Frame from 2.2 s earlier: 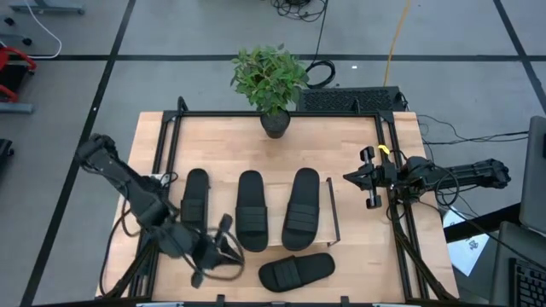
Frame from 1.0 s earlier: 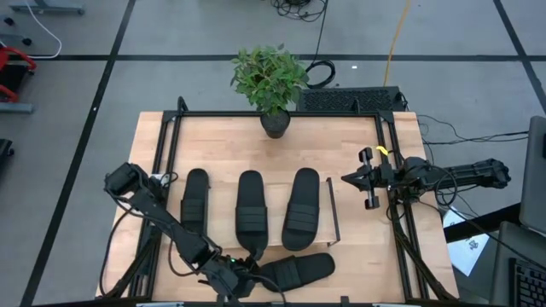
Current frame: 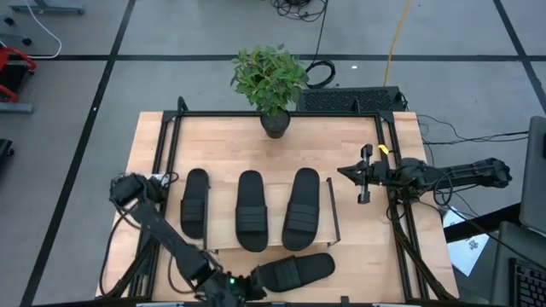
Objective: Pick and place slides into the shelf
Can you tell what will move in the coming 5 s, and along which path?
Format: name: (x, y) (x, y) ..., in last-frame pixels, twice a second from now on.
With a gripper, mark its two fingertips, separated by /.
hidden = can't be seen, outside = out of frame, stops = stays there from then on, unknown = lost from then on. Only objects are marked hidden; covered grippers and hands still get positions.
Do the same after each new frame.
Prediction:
black slide sandal: (297, 272) (297, 272) (297, 272) (298, 271) (301, 269) (301, 271) (299, 275) (299, 283) (296, 291) (288, 296) (289, 303)
robot's left gripper: (267, 297)/(264, 299) (284, 286)/(276, 292) (286, 276)/(277, 284) (284, 270)/(274, 277) (290, 265)/(281, 271) (296, 263)/(287, 269) (293, 276)/(292, 276) (291, 288)/(291, 288) (283, 288)/(283, 288) (259, 305)/(259, 305) outside

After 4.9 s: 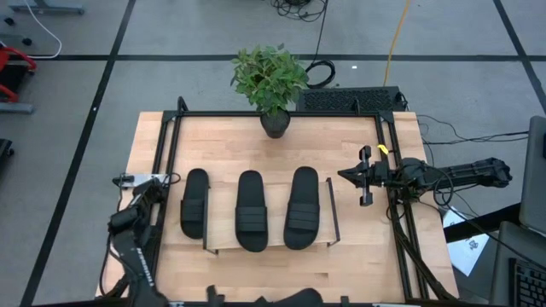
black slide sandal: (288, 304) (289, 294) (287, 279) (291, 270) (287, 261) (289, 259) (291, 256) stops
robot's left gripper: outside (273, 288)/(273, 288) (278, 275)/(278, 275) (278, 263)/(278, 263) (275, 256)/(275, 256) (283, 256)/(283, 257) (285, 258)/(284, 265) (285, 259)/(283, 267) (284, 261)/(283, 269) (282, 266)/(280, 274) (268, 265)/(268, 265)

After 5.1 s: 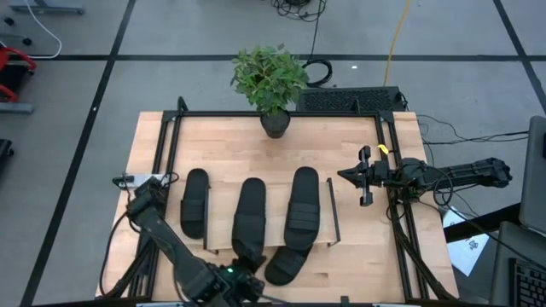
robot's left gripper: (266, 256)/(266, 257) (250, 224)/(250, 224) (226, 198)/(226, 198) (198, 162)/(198, 162) (197, 169)/(197, 169) (207, 175)/(207, 176) stops
robot's right gripper: (339, 172)/(339, 172) (339, 172)/(339, 172) (339, 172)/(339, 172) (340, 181)/(340, 181) (337, 180)/(337, 180) (335, 203)/(335, 203) (333, 271)/(333, 271) (319, 305)/(319, 305) outside outside (287, 297)/(287, 297)

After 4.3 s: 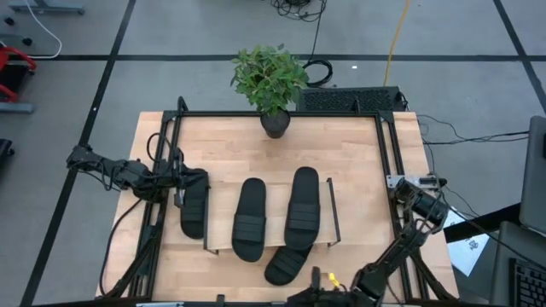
black slide sandal: (293, 253) (293, 253) (293, 253) (293, 253) (293, 253) (293, 251) (293, 242) (295, 238) (298, 238) stops
robot's right gripper: (290, 300)/(290, 300) (286, 304)/(286, 304) (288, 293)/(288, 293) (291, 289)/(291, 289) (281, 285)/(281, 285) (287, 276)/(287, 276) (295, 263)/(295, 263) (297, 258)/(297, 258) (304, 255)/(304, 255) (292, 264)/(292, 264) (296, 287)/(296, 287)

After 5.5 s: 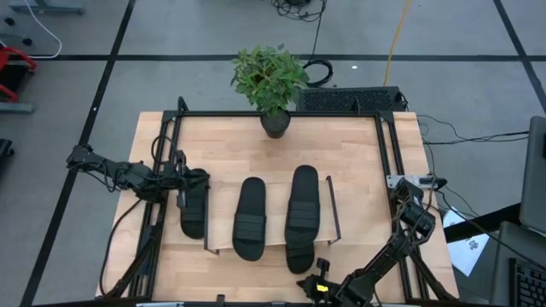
robot's right gripper: (296, 283)/(296, 283) (294, 273)/(294, 273) (294, 268)/(294, 268) (295, 264)/(295, 264) (294, 272)/(294, 272) (306, 287)/(306, 287) (328, 238)/(328, 237) (339, 211)/(342, 199) (354, 200)/(354, 193) (371, 175)/(371, 175) (369, 208)/(369, 208)

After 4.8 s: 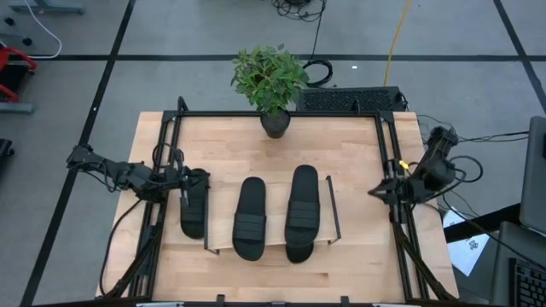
robot's left gripper: (210, 174)/(210, 175) (209, 171)/(209, 172) (208, 169)/(208, 171) (208, 170)/(209, 171) (208, 175)/(208, 176) (193, 154)/(194, 155) (183, 138)/(183, 139) (155, 106)/(156, 107) (160, 166)/(160, 167) (167, 202)/(167, 202) (203, 201)/(203, 201)
robot's right gripper: (371, 191)/(371, 191) (365, 230)/(365, 230) (347, 192)/(347, 192) (360, 185)/(360, 185) (362, 199)/(362, 199) (361, 200)/(361, 200) (357, 203)/(357, 203) (361, 200)/(361, 200) (365, 206)/(365, 206) stops

